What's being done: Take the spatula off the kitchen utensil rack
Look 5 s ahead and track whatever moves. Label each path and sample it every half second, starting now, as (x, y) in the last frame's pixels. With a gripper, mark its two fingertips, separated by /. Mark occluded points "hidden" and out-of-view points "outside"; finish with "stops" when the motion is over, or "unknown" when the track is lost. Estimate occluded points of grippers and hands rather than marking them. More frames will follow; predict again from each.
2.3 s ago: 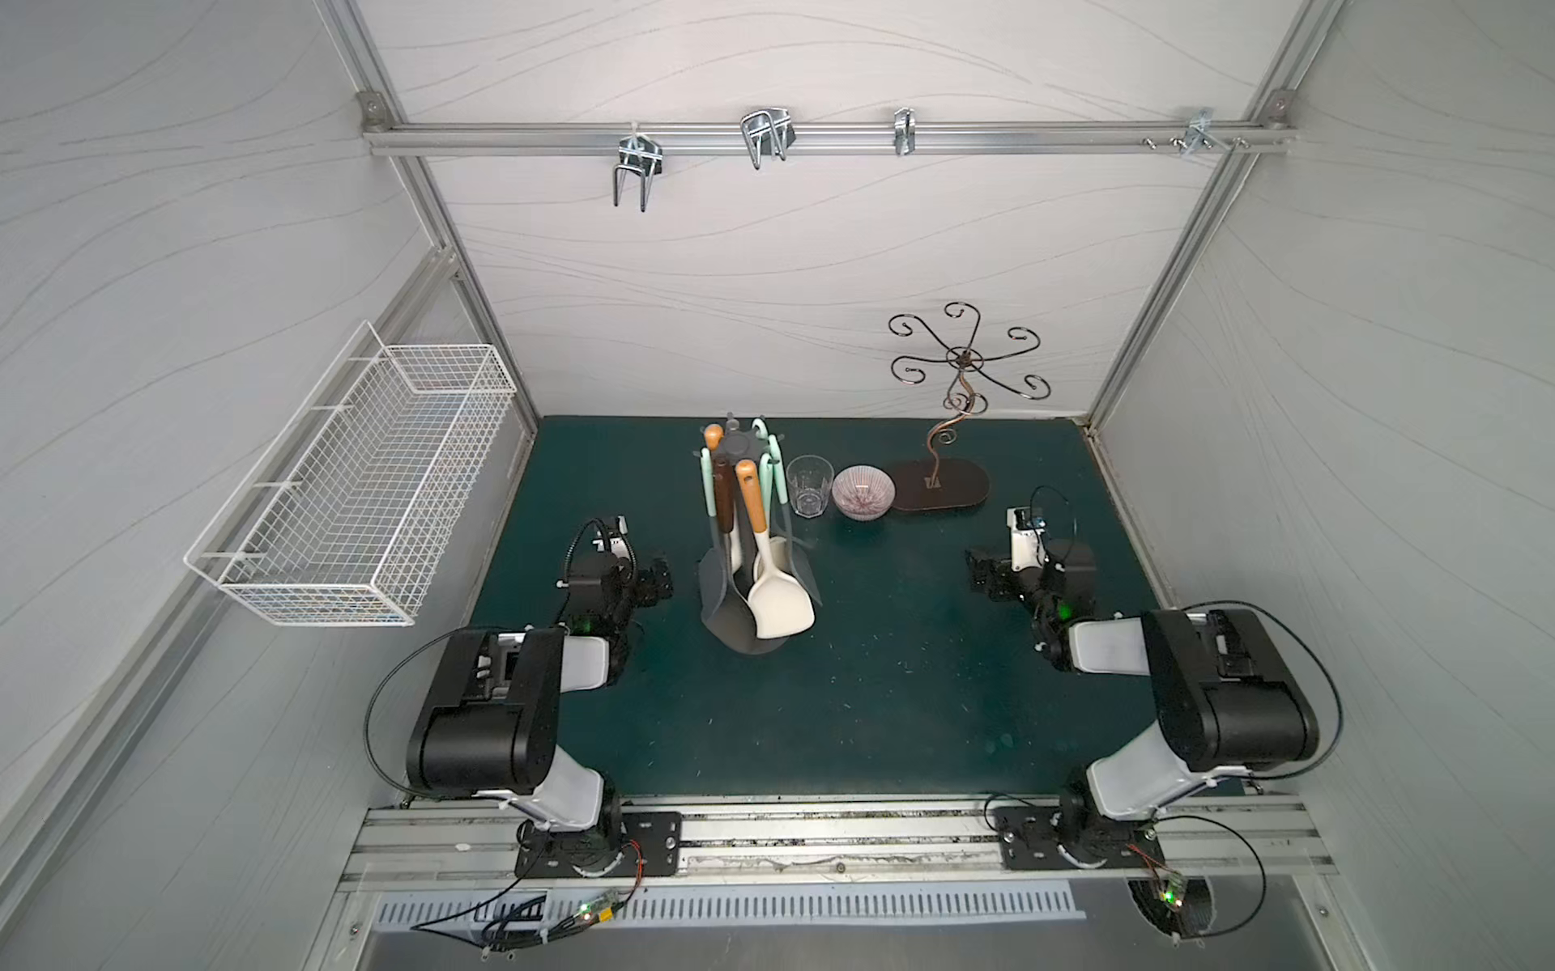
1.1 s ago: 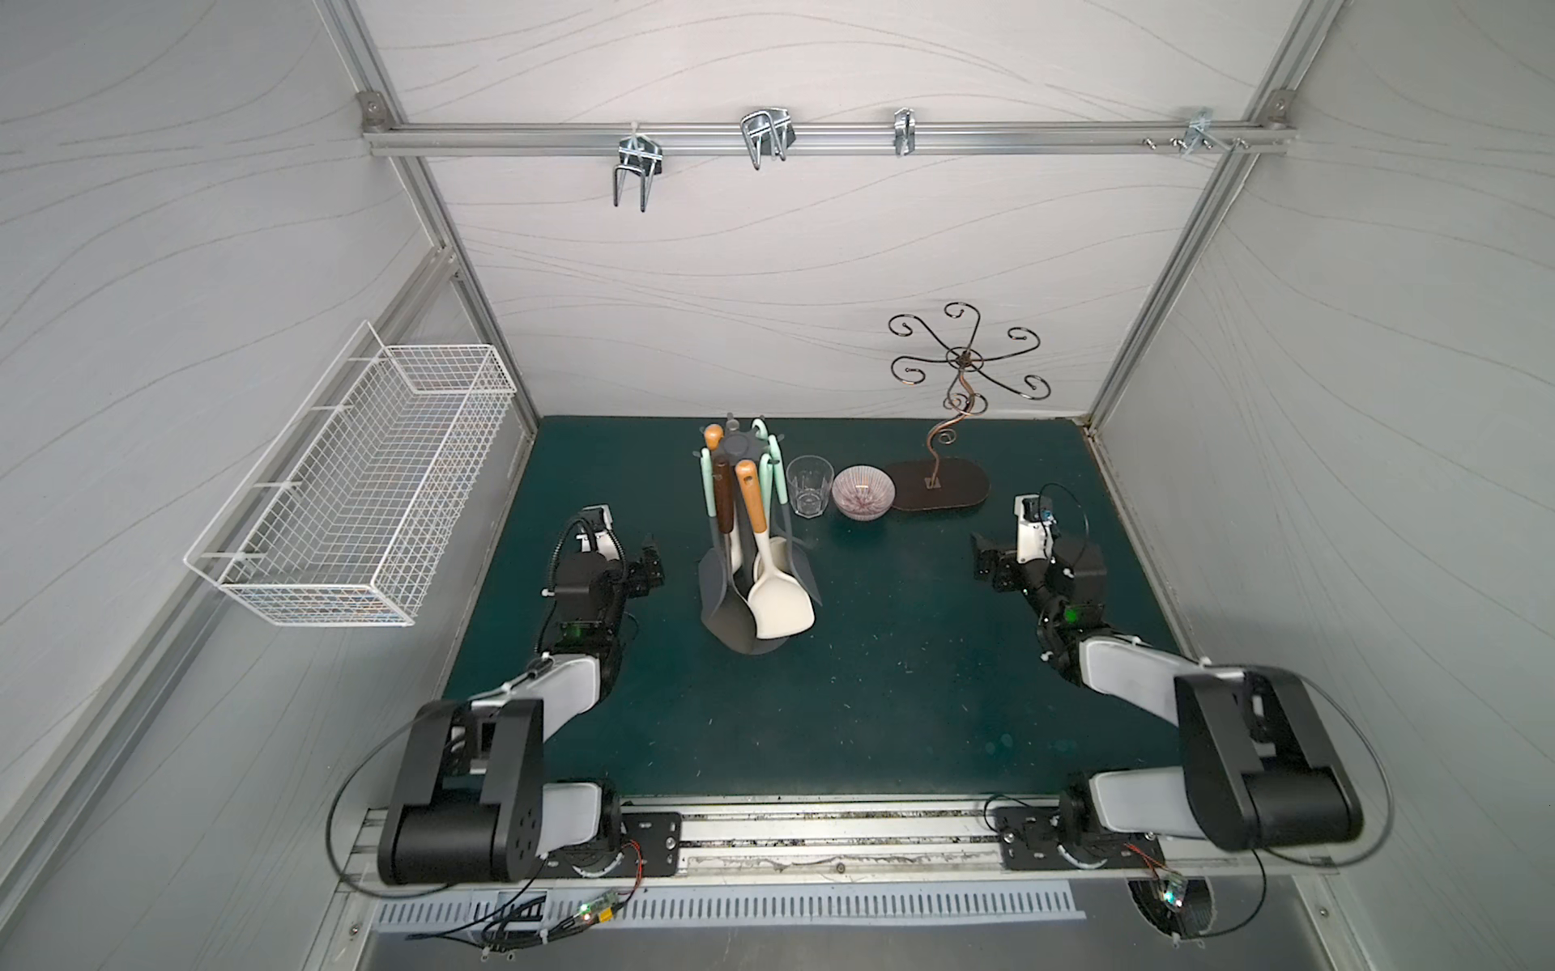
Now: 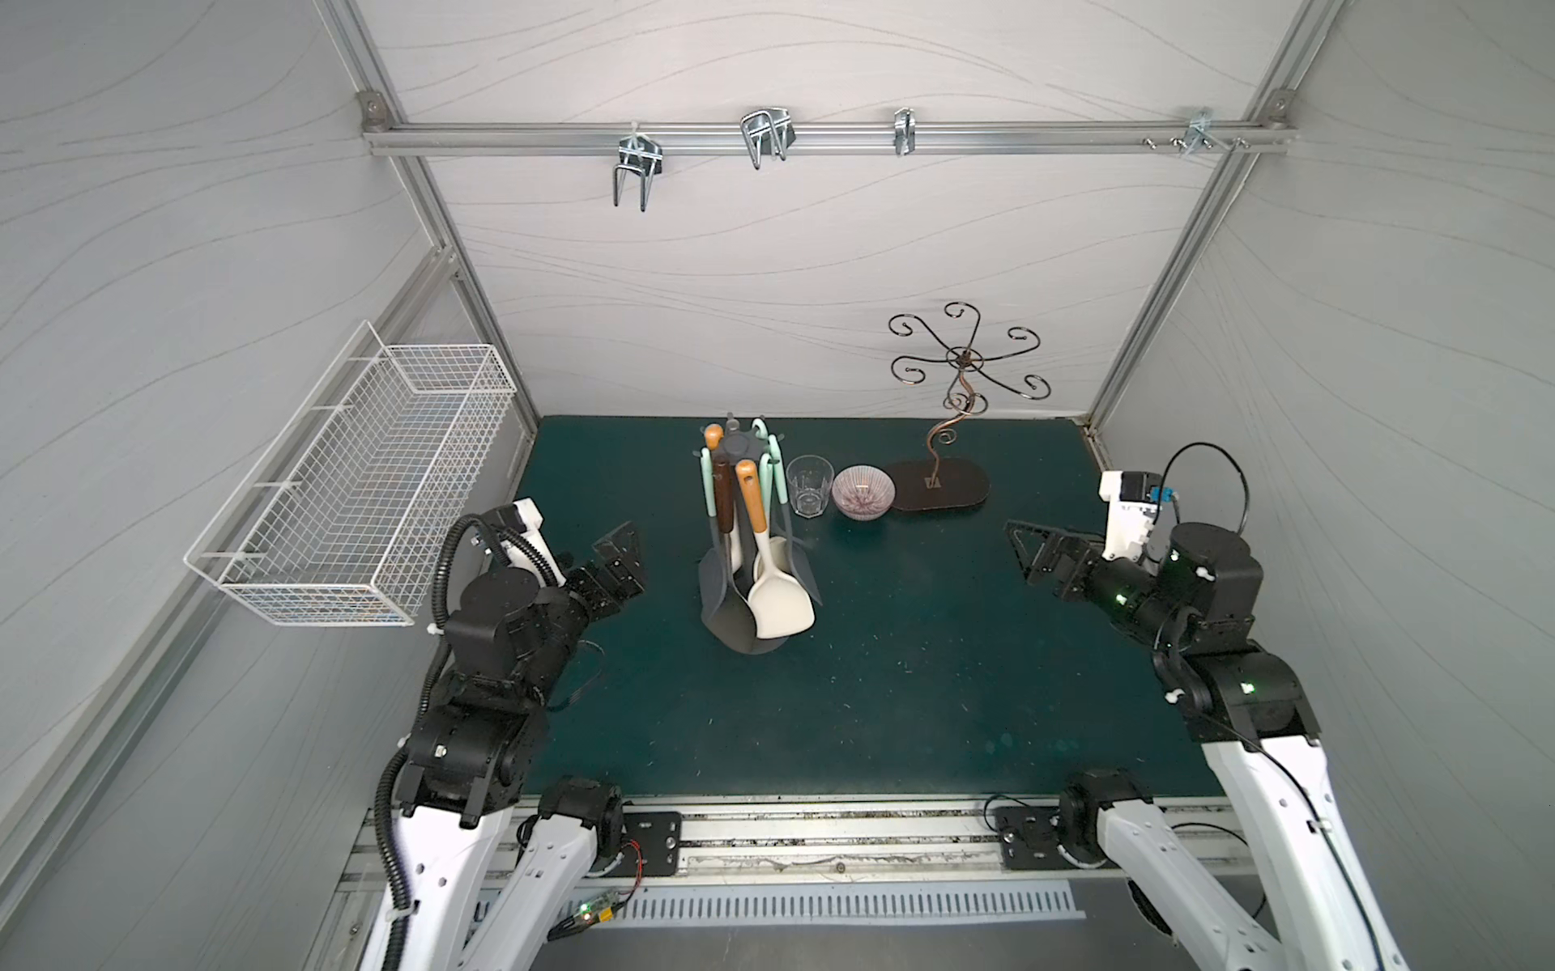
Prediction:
grey spatula with mint handle: (792, 532) (792, 532) (792, 532) (792, 532) (792, 532) (792, 532) (792, 534) (793, 536) (804, 529) (814, 525) (850, 524)
left gripper: (629, 522)/(644, 573) (651, 541)/(657, 588) (672, 551)/(679, 590) (687, 558)/(691, 593) (692, 561)/(695, 595) stops
right gripper: (1008, 522)/(1023, 573) (913, 552)/(952, 596) (851, 547)/(897, 584) (812, 510)/(841, 544) (785, 500)/(807, 531) (779, 501)/(799, 530) (778, 501)/(791, 519) (777, 502)/(782, 510) (790, 499)/(795, 506) (798, 496)/(803, 503) (831, 490)/(837, 498)

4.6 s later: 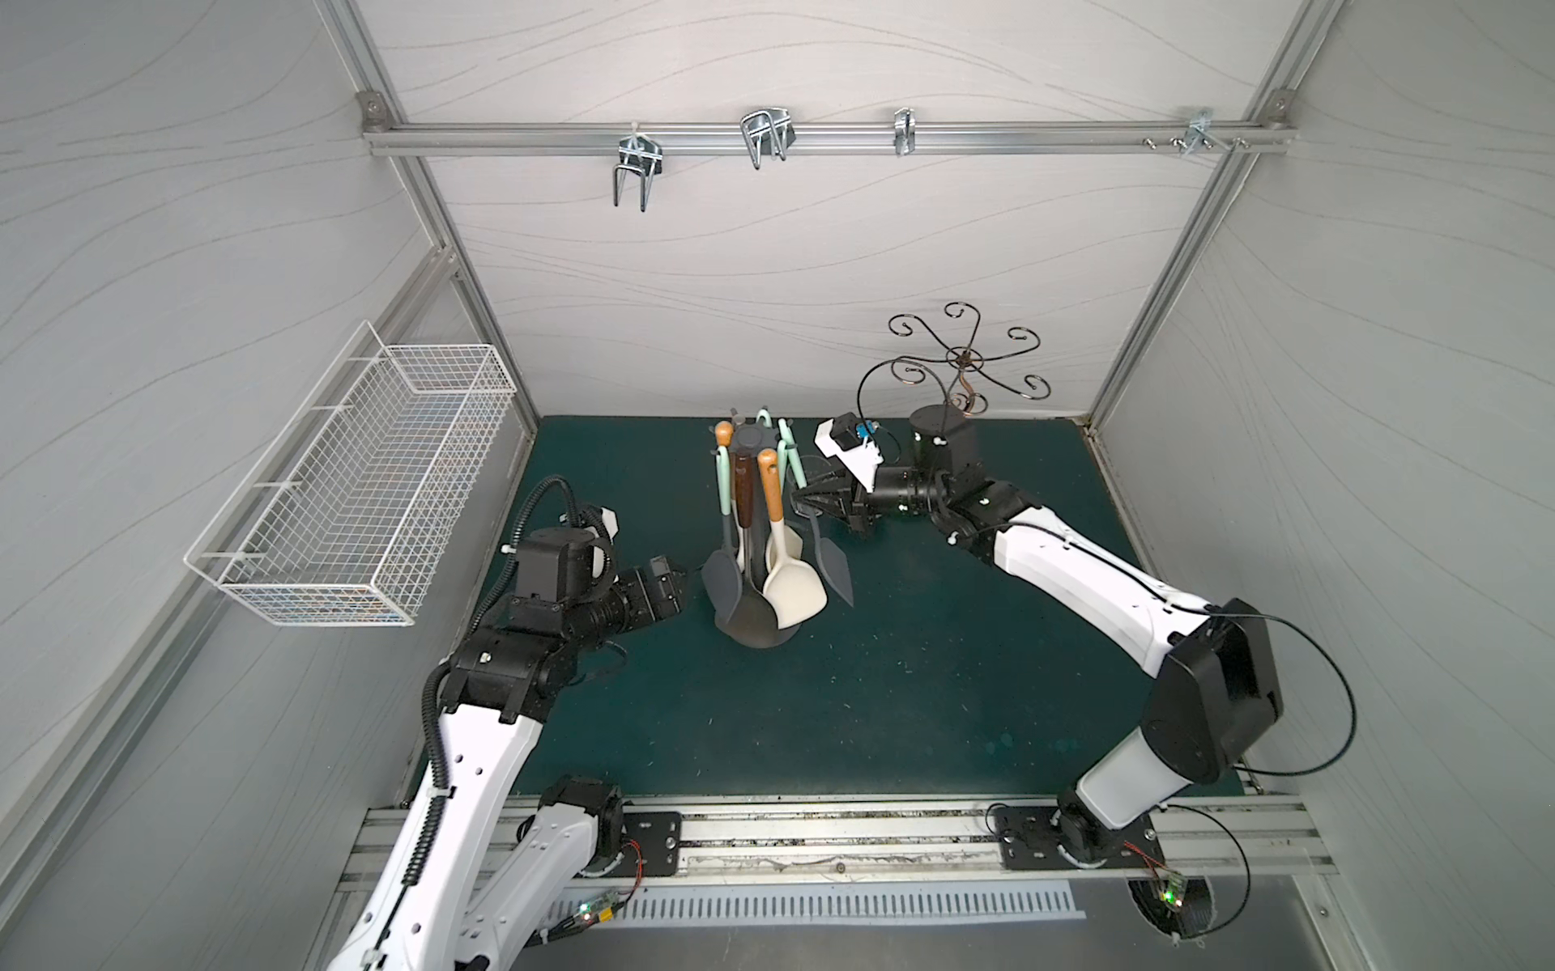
grey spatula with mint handle: (816, 524) (859, 524) (901, 524) (991, 561) (1059, 612) (1071, 632) (1073, 626) stops
left gripper: (692, 568)/(695, 597) (685, 572)/(689, 603) (678, 576)/(683, 609) (673, 584)/(677, 619) (669, 592)/(675, 629) (672, 598)/(677, 633) (675, 600)/(680, 634) (675, 600)/(680, 634) (672, 606)/(676, 643) (667, 615)/(670, 655) (664, 619)/(667, 663)
right gripper: (799, 495)/(804, 502) (839, 488)/(845, 497) (878, 481)/(885, 492) (971, 512)/(982, 522) (1035, 556)/(1049, 561) (1046, 576)/(1061, 576) (1049, 572)/(1066, 572) (1044, 570)/(1074, 570) (1035, 559)/(1064, 575) (1026, 545)/(1048, 581) (1010, 536)/(1031, 588)

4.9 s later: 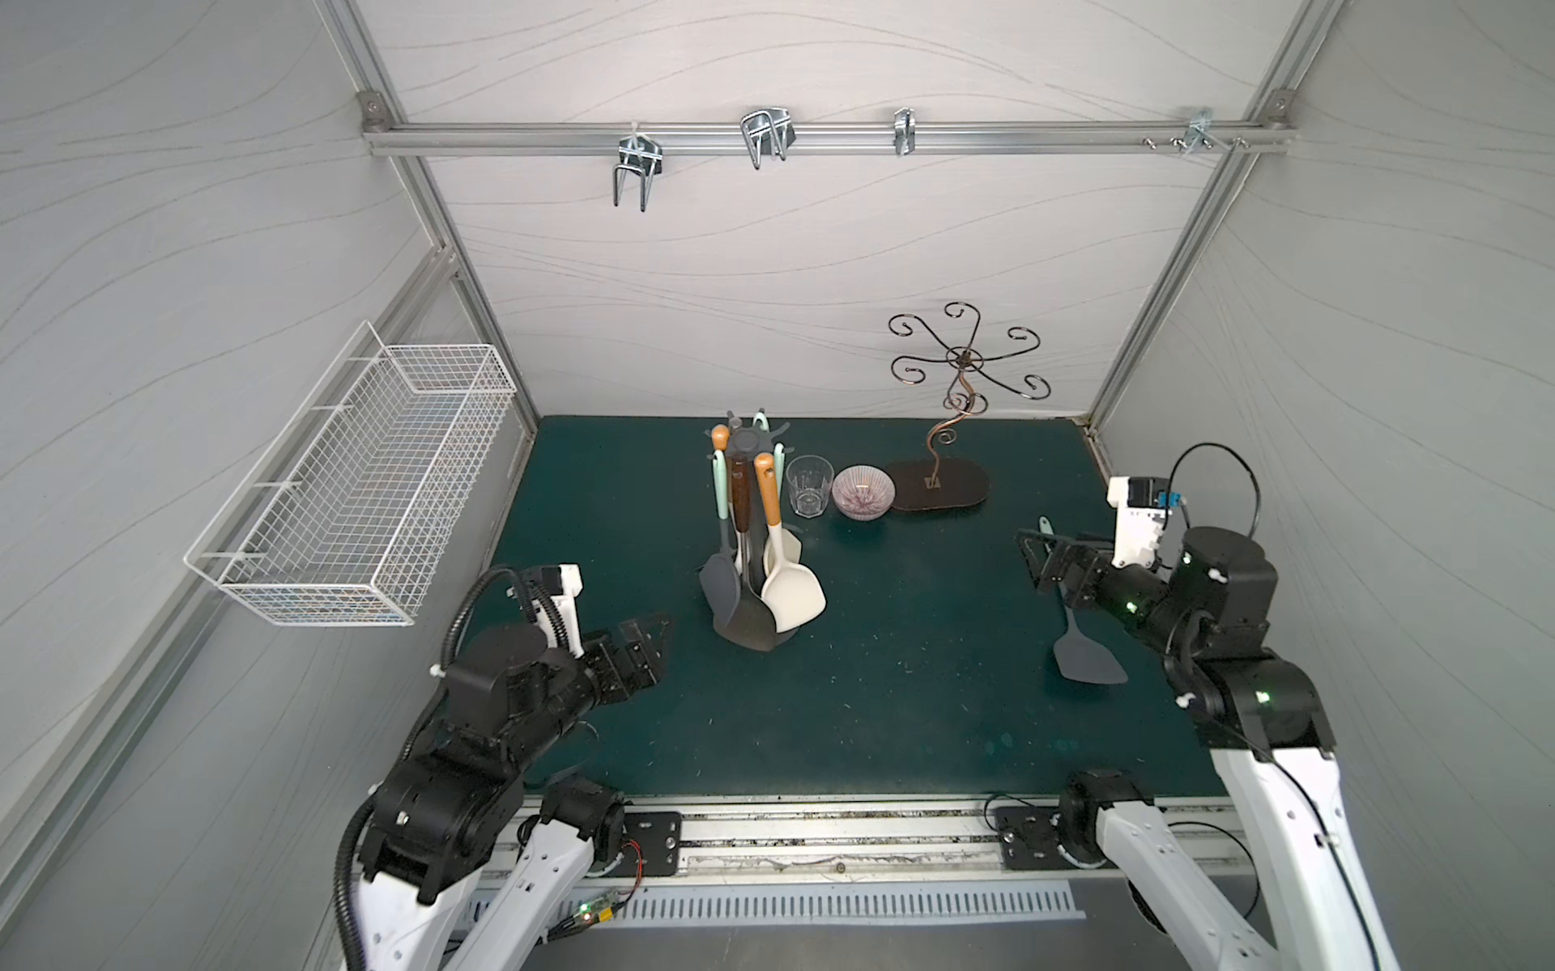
left gripper: (663, 621)/(666, 665) (668, 609)/(671, 653) (688, 582)/(691, 621) (706, 562)/(708, 596) stops
right gripper: (1018, 534)/(1035, 585) (979, 546)/(1016, 602) (895, 534)/(937, 579) (819, 517)/(861, 553) (788, 500)/(813, 533) (775, 498)/(793, 525) (774, 500)/(787, 522) (775, 504)/(783, 518) stops

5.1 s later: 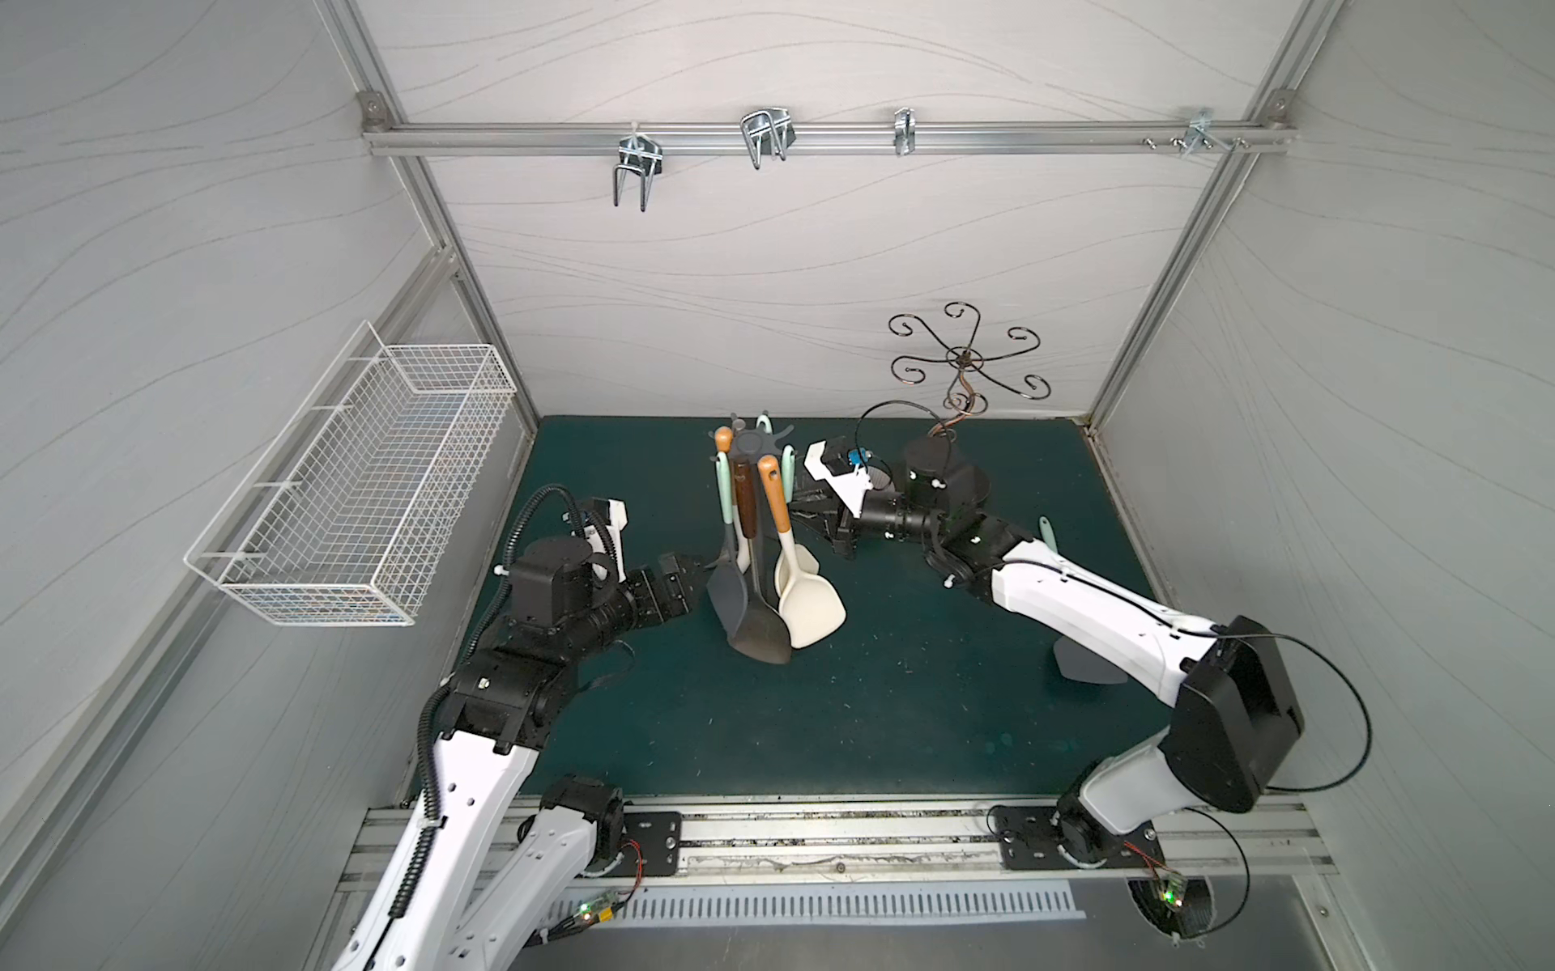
cream spatula with mint handle: (792, 532) (808, 528) (816, 536) (827, 545) (846, 555) (871, 568) (886, 562) (955, 557) (1005, 587) (1042, 617) (1034, 625)
left gripper: (712, 561)/(709, 595) (712, 561)/(709, 595) (713, 561)/(710, 596) (716, 563)/(711, 602) (715, 563)/(710, 606) (714, 563)/(709, 607) (717, 567)/(712, 609) (730, 585)/(725, 622) (733, 599)/(728, 632) (734, 609)/(729, 641) (732, 611)/(727, 645)
right gripper: (787, 505)/(792, 512) (793, 505)/(798, 513) (799, 508)/(806, 516) (806, 513)/(816, 520) (819, 518)/(829, 525) (832, 521)/(841, 528) (862, 507)/(871, 515) (942, 494)/(952, 504) (993, 514)/(1004, 523) (1030, 534)/(1042, 541) (1018, 550)/(1032, 553)

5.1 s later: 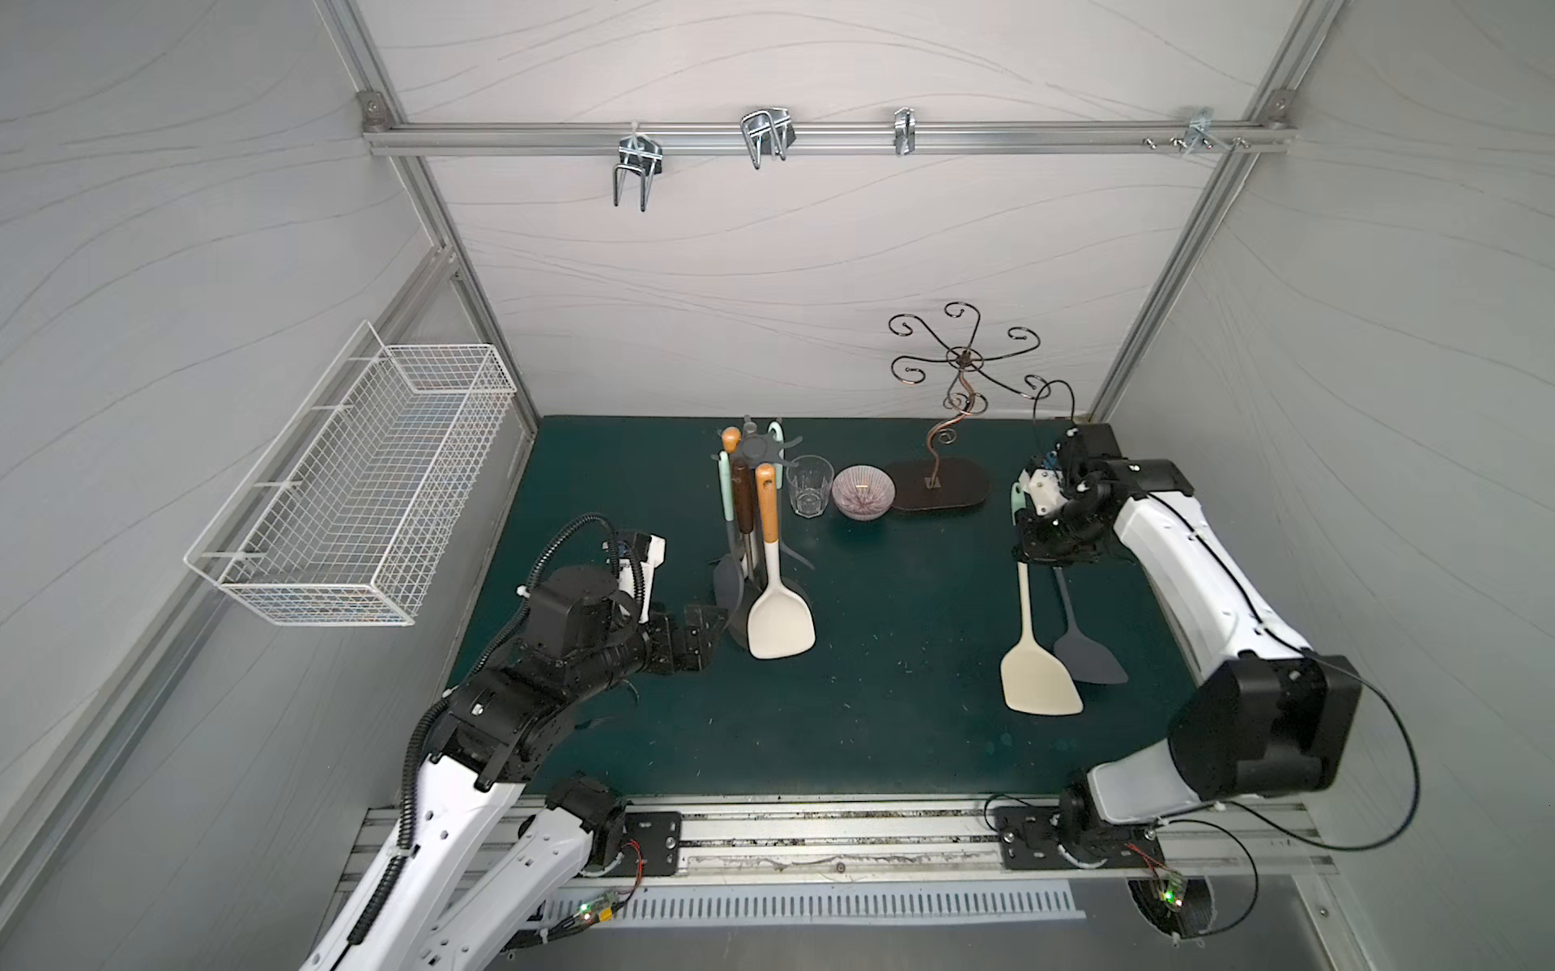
left gripper: (731, 612)/(726, 646) (731, 611)/(726, 645) (731, 609)/(726, 643) (731, 609)/(726, 643) (731, 609)/(726, 643) (731, 609)/(726, 643) (722, 611)/(717, 648) (701, 618)/(693, 666) (681, 630)/(666, 689) (688, 627)/(672, 683) (711, 595)/(702, 641)
right gripper: (1016, 553)/(1030, 556) (994, 552)/(1009, 552) (984, 556)/(999, 556) (984, 563)/(999, 563) (984, 563)/(999, 563) (979, 561)/(1005, 561) (973, 539)/(997, 555) (964, 523)/(973, 557) (950, 571)/(976, 612) (956, 597)/(997, 648) (948, 583)/(984, 630)

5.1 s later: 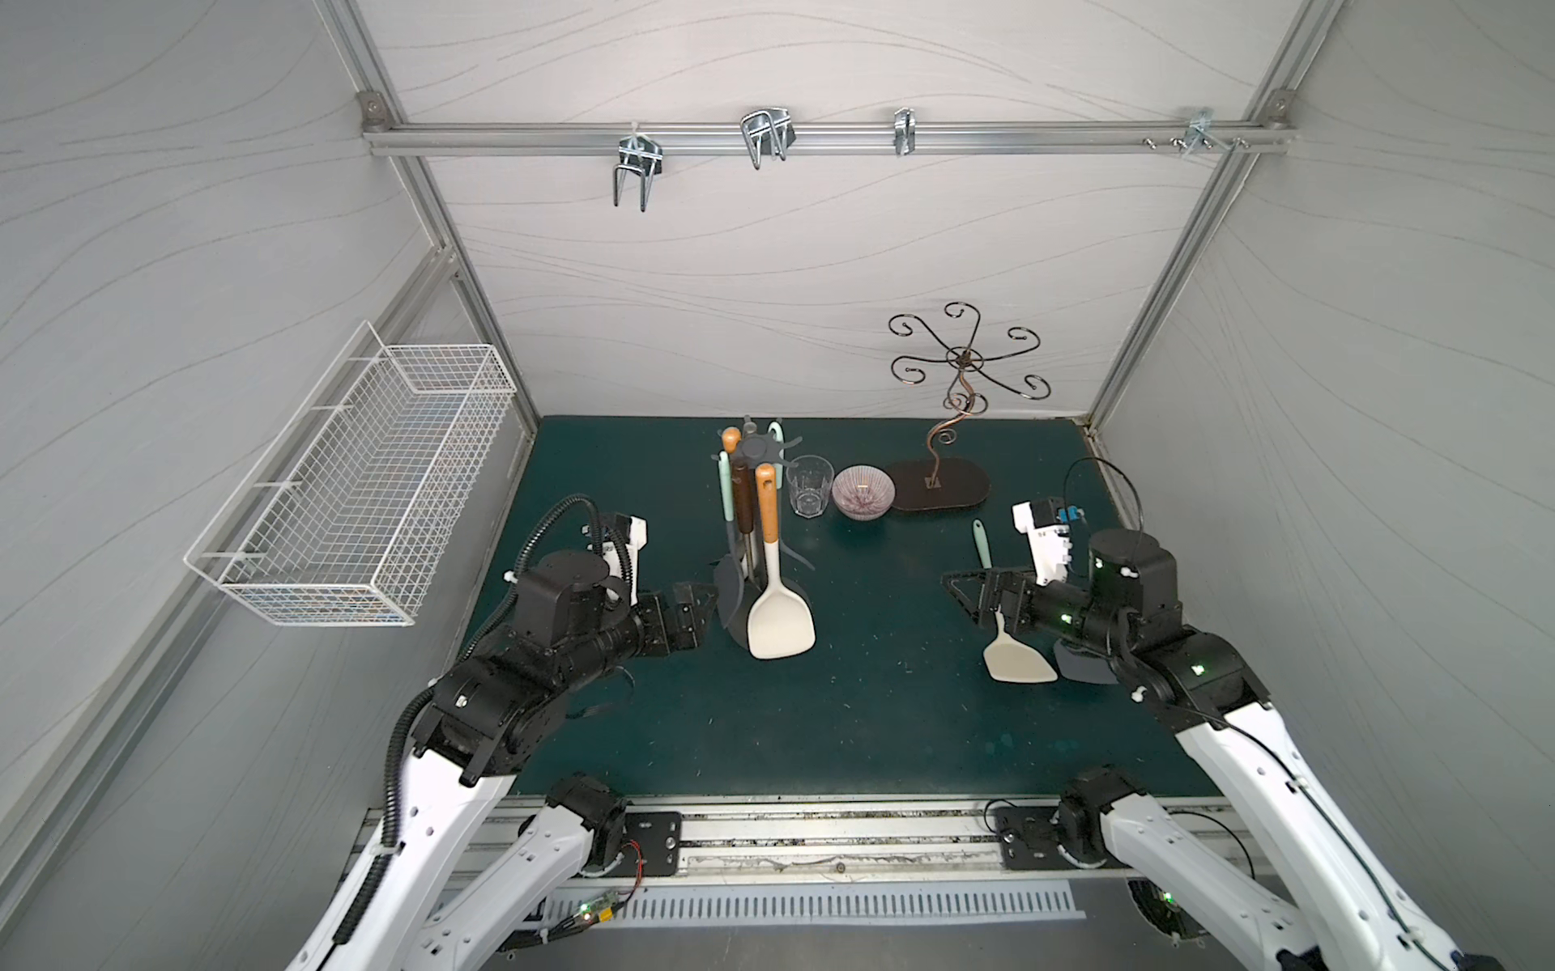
cream spatula with wooden handle: (775, 575) (775, 575) (775, 575) (775, 575) (775, 575) (776, 575) (778, 575) (781, 575) (787, 583) (821, 582) (855, 581)
left gripper: (717, 587)/(709, 631) (719, 573)/(714, 617) (714, 563)/(709, 604) (718, 563)/(708, 608) (722, 563)/(707, 612) (729, 566)/(712, 611) (731, 566)/(714, 609) (729, 566)/(711, 609) (726, 566)/(709, 609) (743, 580)/(724, 624) (759, 595)/(739, 639)
right gripper: (945, 578)/(979, 624) (906, 566)/(950, 612) (843, 578)/(884, 620) (800, 576)/(836, 613) (756, 573)/(787, 607) (757, 549)/(786, 570) (764, 549)/(782, 557) (769, 553)/(784, 555) (775, 563)/(790, 563) (811, 553)/(826, 555) (848, 542)/(862, 546)

